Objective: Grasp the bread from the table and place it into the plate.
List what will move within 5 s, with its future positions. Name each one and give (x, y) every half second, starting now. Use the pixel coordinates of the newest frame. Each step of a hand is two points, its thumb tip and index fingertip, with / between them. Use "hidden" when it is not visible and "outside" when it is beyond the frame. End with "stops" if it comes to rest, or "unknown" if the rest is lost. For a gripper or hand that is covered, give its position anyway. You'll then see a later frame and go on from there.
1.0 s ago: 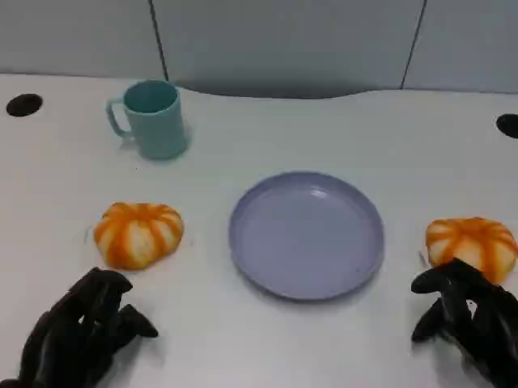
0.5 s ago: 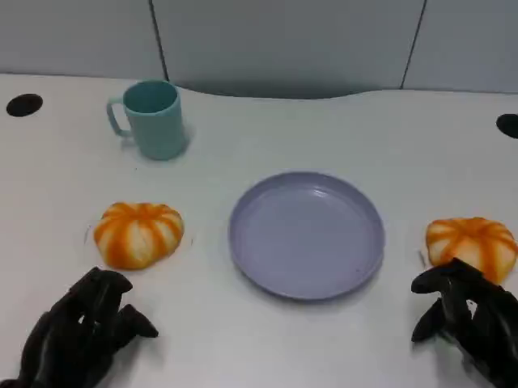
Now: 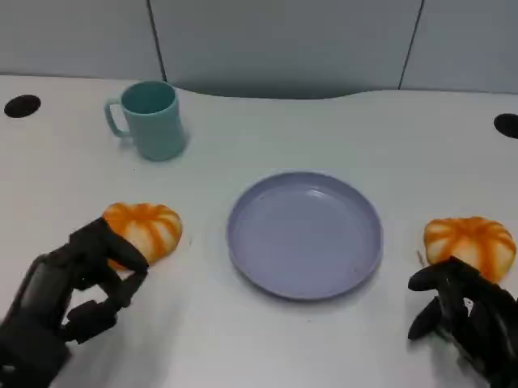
orange striped bread roll: (138, 235) (138, 235) (138, 235) (141, 233) (149, 229) (151, 213) (236, 150) (269, 192) (303, 234) (316, 251) (316, 251)
left robot hand: (113, 320)/(146, 266) (127, 266)/(155, 175) (133, 264)/(157, 198) (139, 262)/(159, 211) (148, 259)/(159, 210) (158, 242)/(155, 196) (238, 193)/(235, 129) (261, 213)/(278, 151) (284, 234)/(320, 173) (259, 238)/(301, 186) (202, 233)/(240, 193)
right robot hand: (410, 336)/(410, 285) (398, 332)/(399, 281) (398, 336)/(396, 284) (398, 339)/(395, 287) (398, 344)/(397, 290) stops

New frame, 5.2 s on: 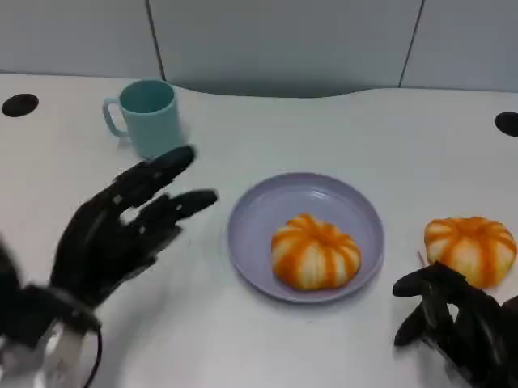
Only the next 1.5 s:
left robot hand: (179, 230)/(215, 196) (170, 276)/(181, 236) (160, 322)/(147, 277) (155, 349)/(127, 302)
right robot hand: (397, 343)/(395, 291) (402, 343)/(400, 291) (407, 344)/(405, 291) (410, 344)/(408, 291)

